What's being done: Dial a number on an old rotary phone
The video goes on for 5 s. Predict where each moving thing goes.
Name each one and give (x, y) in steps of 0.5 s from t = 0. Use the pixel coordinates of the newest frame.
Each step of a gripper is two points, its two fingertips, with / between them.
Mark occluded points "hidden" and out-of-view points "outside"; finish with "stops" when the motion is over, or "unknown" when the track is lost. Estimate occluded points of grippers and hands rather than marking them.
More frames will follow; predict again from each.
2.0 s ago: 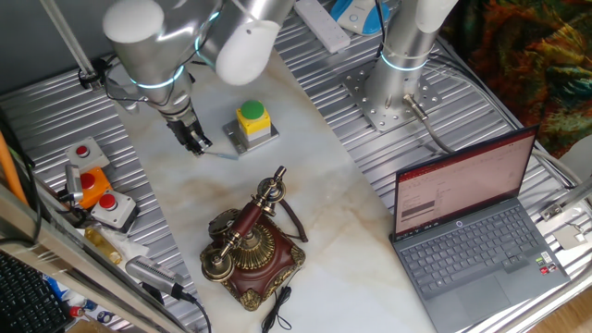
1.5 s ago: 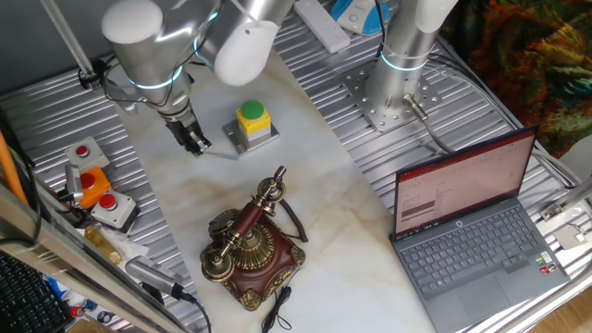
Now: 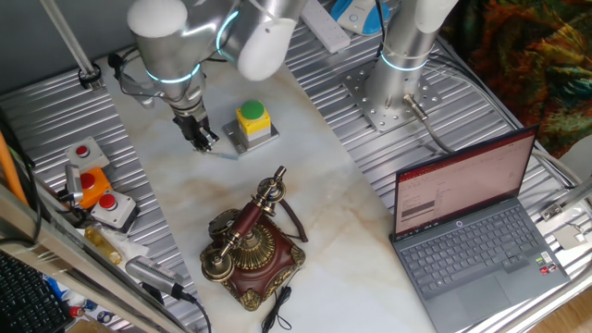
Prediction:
gripper: (202, 150)/(201, 150) (207, 152)/(199, 145) (212, 149)/(203, 140) (215, 147)/(205, 139) (216, 144)/(207, 141) stops

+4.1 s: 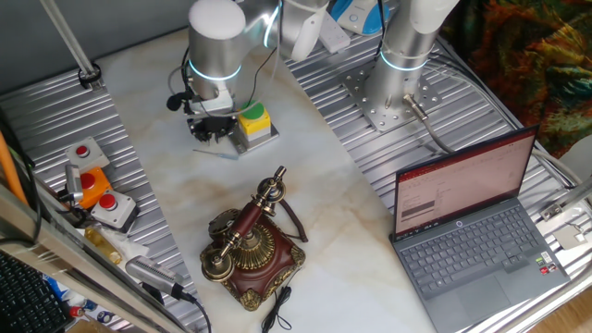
gripper: (215, 141)/(208, 143) (217, 140)/(205, 143) (212, 140)/(205, 142) (203, 138)/(196, 139) (188, 134)/(187, 134) (177, 131)/(170, 129) (163, 130)/(160, 129) (154, 133)/(154, 133) (150, 138)/(150, 138) (148, 142)/(148, 142) (147, 145)/(147, 145)

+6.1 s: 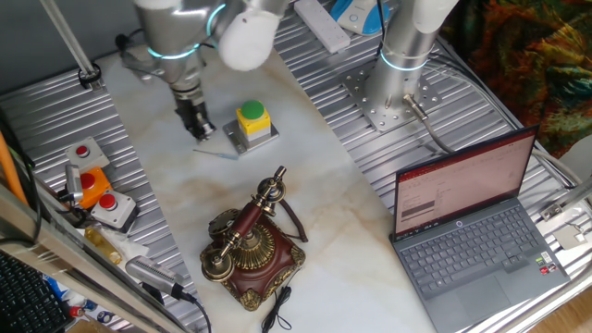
gripper: (201, 143)/(201, 143) (212, 143)/(212, 143) stops

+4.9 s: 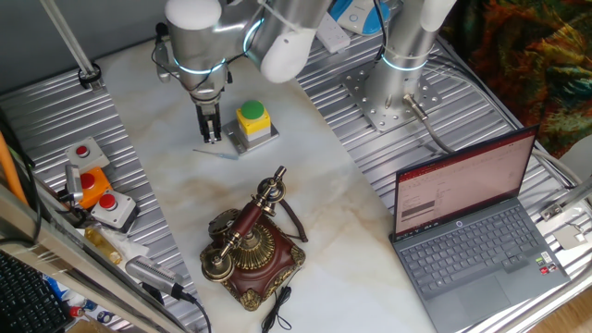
gripper: (211, 141)/(211, 141) (211, 142)/(211, 142) (211, 146)/(210, 140) (208, 147)/(208, 146) (207, 154)/(204, 148) (207, 158)/(203, 146) (206, 156)/(204, 149) (208, 157)/(205, 149) (208, 156)/(206, 150) (209, 154)/(207, 149) (208, 151)/(208, 151)

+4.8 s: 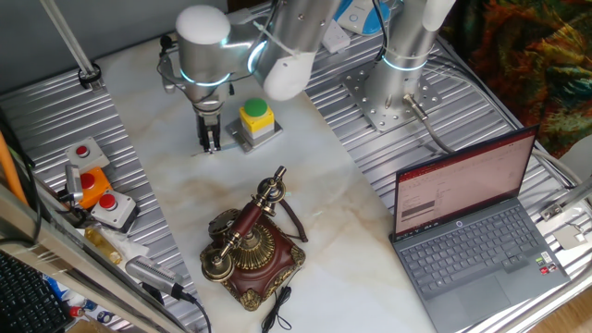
small blue-handled screwdriver: (216, 150) (215, 148) (210, 147) (204, 142) (201, 137) (198, 132) (199, 132) (198, 134) (198, 134) (194, 135) (193, 135)
gripper: (208, 152)/(208, 151) (209, 150)/(208, 150) (205, 149)/(205, 148) (198, 144)/(198, 144) (195, 136)/(194, 136) (195, 135)/(194, 135) (196, 136)/(195, 136) (196, 137)/(196, 137) (195, 137)/(195, 137) (191, 139)/(191, 139) (191, 141)/(191, 141)

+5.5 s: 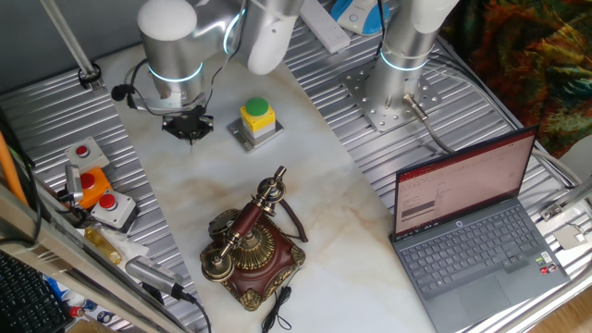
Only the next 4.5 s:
small blue-handled screwdriver: (191, 134) (192, 137) (193, 142) (194, 144) (197, 149) (197, 148) (196, 150) stops
gripper: (191, 142)/(191, 142) (192, 144)/(192, 144) (194, 149)/(193, 149) (195, 150)/(194, 151) (198, 155)/(198, 156) stops

